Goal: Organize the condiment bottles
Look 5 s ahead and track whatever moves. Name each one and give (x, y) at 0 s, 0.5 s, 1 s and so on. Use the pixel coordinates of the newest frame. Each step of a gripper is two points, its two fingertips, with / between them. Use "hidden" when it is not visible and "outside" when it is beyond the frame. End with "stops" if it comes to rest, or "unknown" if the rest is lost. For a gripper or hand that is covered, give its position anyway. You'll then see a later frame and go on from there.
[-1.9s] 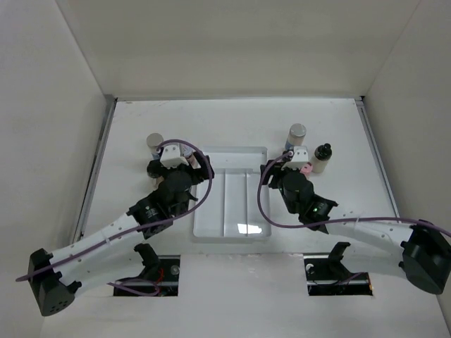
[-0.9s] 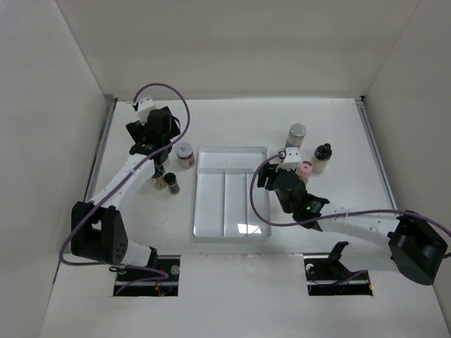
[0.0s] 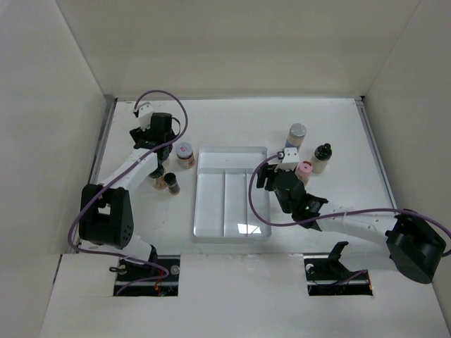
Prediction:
silver-lid blue-label jar: hidden (156, 144) (189, 141) (214, 148) hidden (213, 152) stops
robot's left gripper: (146, 145)/(164, 136) (142, 141)/(156, 133) (187, 131)/(204, 127) (203, 140)/(219, 138) (201, 143)/(224, 141) (169, 145)/(196, 137) (144, 167)/(166, 154) (145, 172)/(164, 160) (146, 171)/(159, 162) (138, 154)/(153, 144) (194, 166)/(211, 164)

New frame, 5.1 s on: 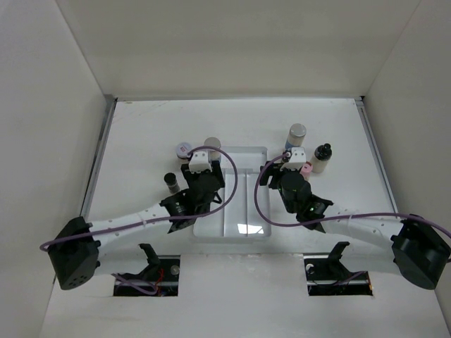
robot's left gripper: (200, 169)/(217, 167) (200, 168)/(217, 167) (201, 169)/(218, 168) (181, 156)/(206, 150) (173, 144)/(195, 137) (175, 153)/(193, 148) (170, 147)/(186, 141) (166, 143)/(183, 138) (191, 187)/(209, 189) (201, 184)/(218, 185) (202, 183)/(224, 185)

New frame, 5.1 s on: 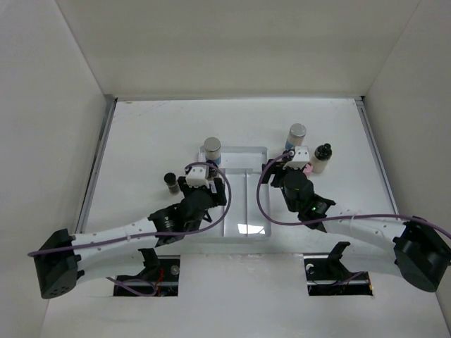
small black-cap spice shaker: (172, 183) hidden hidden hidden hidden hidden (209, 212) stops
silver-lid blue-label jar: (295, 139) (295, 139) (295, 139) (295, 139) (295, 139) hidden hidden (295, 139) (295, 139) (285, 140) (246, 145)
robot's left gripper: (200, 182)/(223, 184) (157, 174)/(177, 166) (164, 175)/(174, 171) (179, 182)/(190, 180) (197, 199)/(208, 201) (205, 200)/(218, 203) (196, 193)/(220, 197) (174, 175)/(198, 171) stops
robot's right gripper: (263, 164)/(283, 164) (263, 164)/(283, 164) (263, 164)/(283, 164) (262, 165)/(282, 164) (262, 165)/(282, 165) (270, 165)/(274, 165) (276, 141)/(298, 146) (293, 117)/(316, 124) (289, 128)/(305, 131) (286, 119)/(302, 121) (237, 132)/(253, 131)

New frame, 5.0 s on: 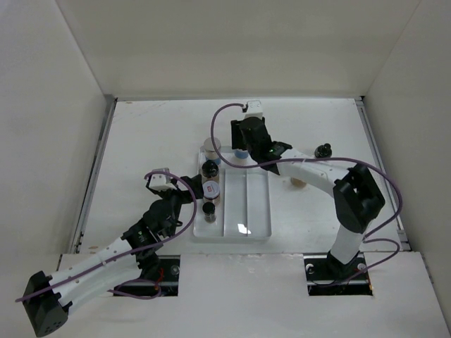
black-cap white powder bottle: (321, 158) (321, 158) (321, 158) hidden (309, 154) (282, 144) hidden hidden (235, 177) stops
pink-cap spice bottle: (302, 174) hidden hidden (302, 174) (302, 174) (302, 174) (302, 174) (302, 174) (302, 174) (302, 174) (286, 180)
robot's right gripper: (235, 135)/(251, 133) (226, 138)/(247, 135) (287, 131)/(309, 135) (311, 145)/(333, 153) (320, 145)/(336, 151) (259, 150)/(278, 148) (228, 176)/(245, 171) (224, 171)/(246, 165) (295, 147)/(319, 155) (298, 163)/(314, 167) (283, 168)/(296, 170)

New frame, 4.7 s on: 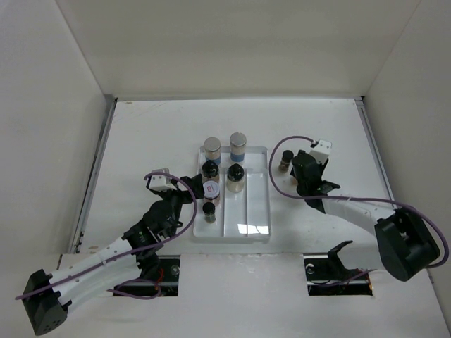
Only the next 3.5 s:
pink-cap spice bottle: (302, 174) (279, 183) hidden hidden (237, 213) stops
small black-cap spice shaker: (285, 161) (285, 161) (285, 161) (285, 161) (285, 161) (283, 160) (271, 159) (260, 157)
robot's right gripper: (299, 163)/(312, 167) (264, 186)/(278, 185) (228, 207)/(241, 202) (238, 187)/(257, 183) (286, 144)/(306, 149) (281, 150)/(291, 151) (259, 133)/(271, 133) (250, 146)/(263, 145)

